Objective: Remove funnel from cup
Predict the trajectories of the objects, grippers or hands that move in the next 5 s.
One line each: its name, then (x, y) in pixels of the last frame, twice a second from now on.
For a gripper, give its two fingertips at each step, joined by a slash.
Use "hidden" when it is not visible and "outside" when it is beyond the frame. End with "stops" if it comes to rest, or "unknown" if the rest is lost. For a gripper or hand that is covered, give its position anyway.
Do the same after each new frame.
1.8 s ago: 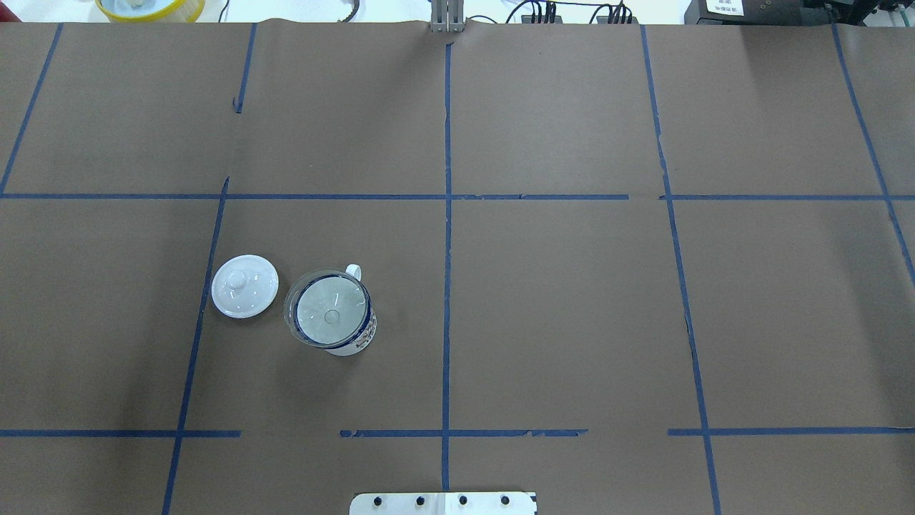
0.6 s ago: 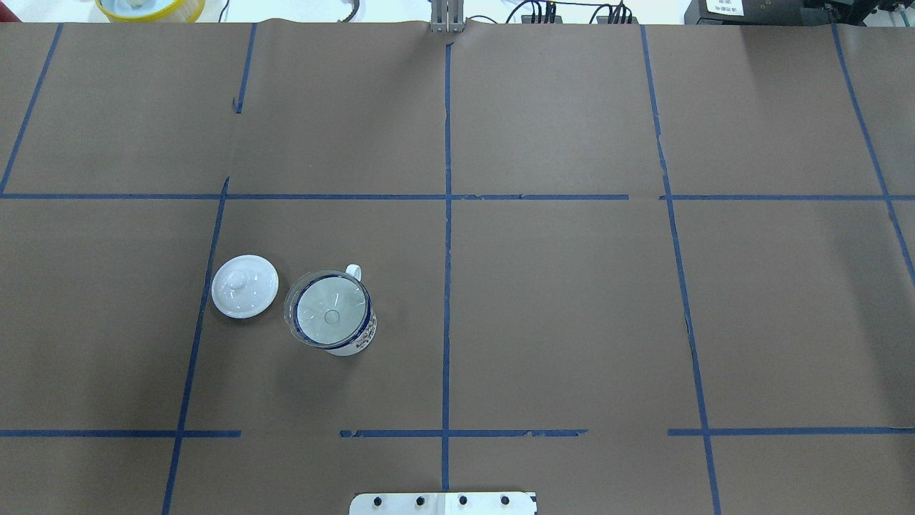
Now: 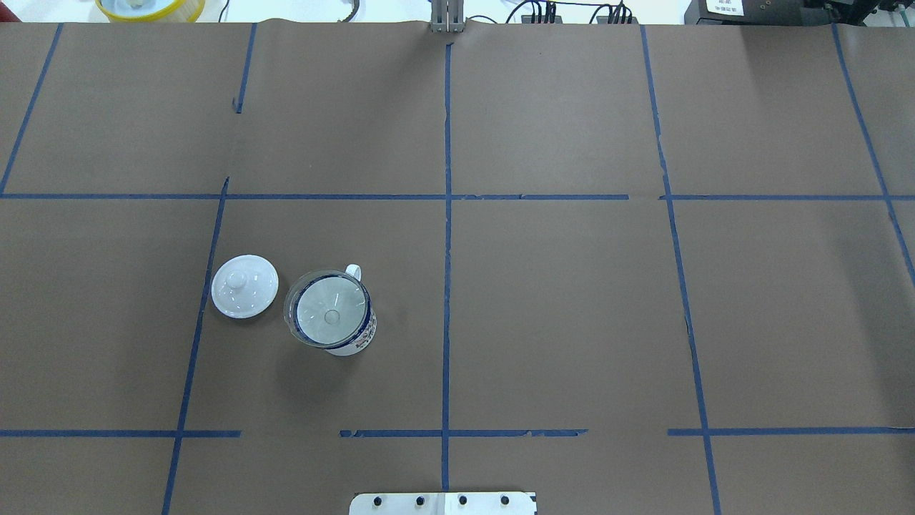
clear glass funnel: (329, 310) (329, 310) (329, 310) (329, 310) (329, 310) (329, 310) (328, 310) (328, 310) (322, 306) (292, 257) (235, 136)
robot's left gripper: outside (4, 85)/(85, 89) (173, 183)/(248, 183) (250, 237)/(323, 236) (303, 274)/(369, 276) (327, 291)/(381, 293) (339, 296)/(381, 297) (350, 298)/(371, 299) (361, 298)/(364, 298) (317, 234)/(320, 234) (282, 98)/(285, 97)

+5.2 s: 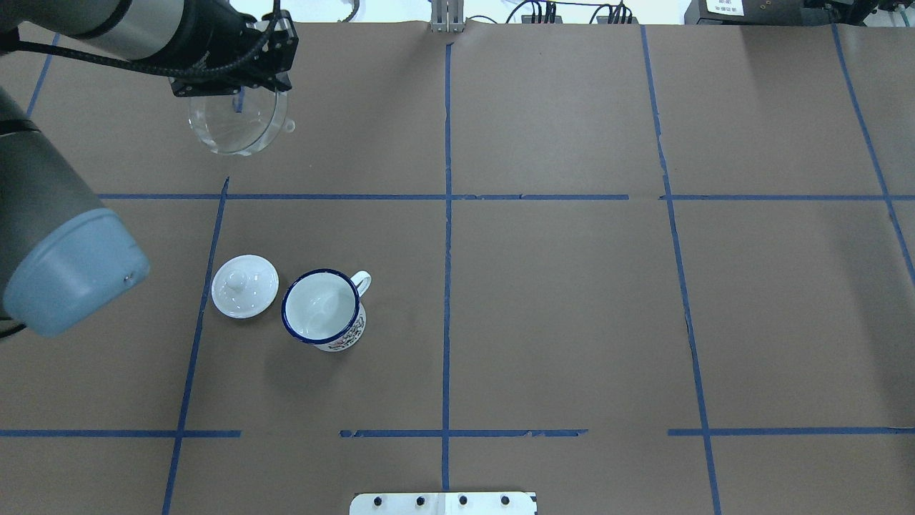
clear glass funnel: (239, 113) (273, 62) (305, 81) (310, 105) (316, 129) (320, 147) (318, 146) (316, 146) stops
robot's left gripper: (285, 56)/(288, 55) (295, 7)/(297, 5) (318, 55)/(318, 53) (324, 101)/(324, 99) (324, 122)/(325, 119) (320, 137)/(337, 99) (320, 122)/(345, 80) (281, 149)/(325, 118) (201, 158)/(257, 142) (162, 169)/(219, 164) (165, 196)/(222, 192)

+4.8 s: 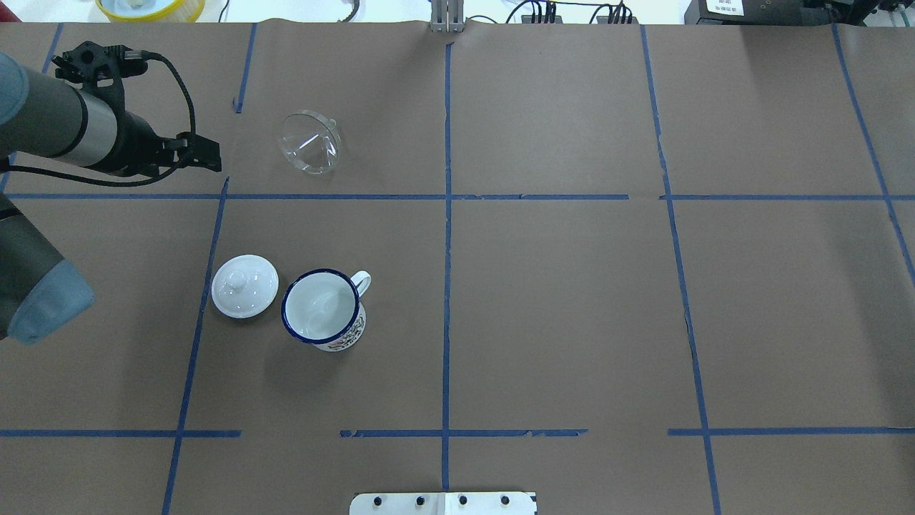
white round lid: (244, 286) (244, 286) (244, 286) (244, 286) (244, 286) (244, 286) (243, 286) (231, 272) (220, 255) (235, 253) (279, 276)
robot's left gripper: (159, 176)/(216, 171) (181, 229)/(238, 227) (202, 267)/(257, 268) (207, 274)/(255, 275) (215, 275)/(252, 276) (219, 276)/(254, 277) (223, 276)/(253, 277) (227, 273)/(248, 274) (197, 239)/(223, 240) (223, 242)/(250, 240) (283, 273)/(308, 269)

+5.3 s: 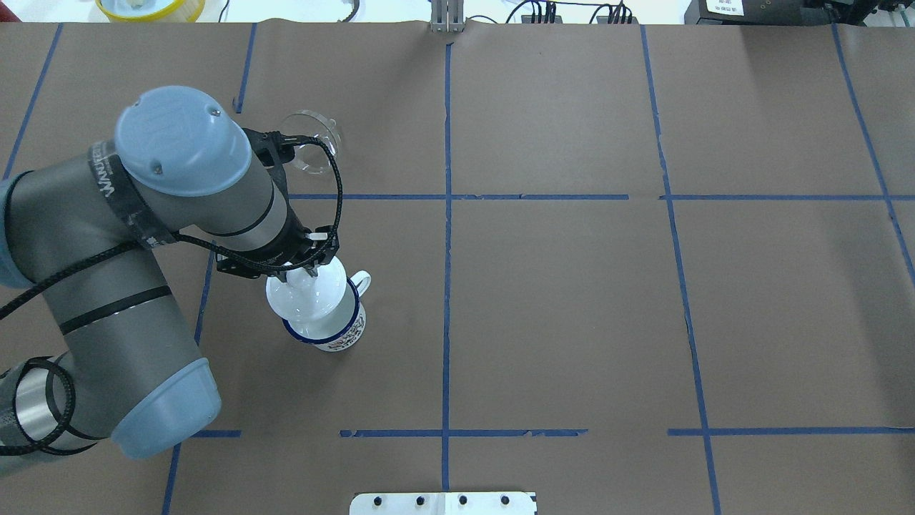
white round lid: (306, 288) (314, 294) (316, 296) (318, 301) stops
robot's left gripper: (292, 277)/(316, 273) (296, 280)/(320, 276) (298, 282)/(322, 278) (300, 289)/(324, 285) (300, 290)/(324, 286) (300, 290)/(324, 287) (300, 291)/(324, 287) (300, 291)/(325, 287) (288, 291)/(339, 283) (283, 287)/(347, 277) (258, 210)/(323, 200)

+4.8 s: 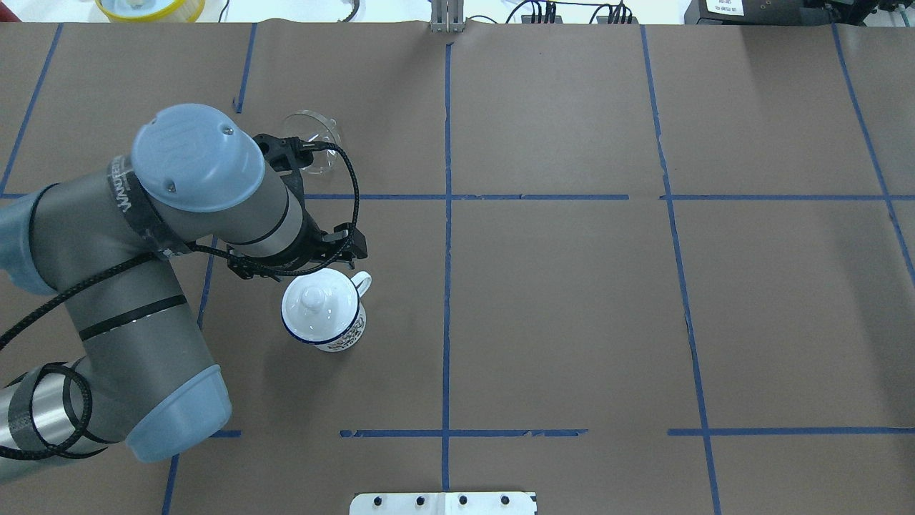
robot's left gripper: (282, 268)/(347, 258) (200, 152)/(267, 144) (63, 94)/(133, 94) outside outside outside outside stops

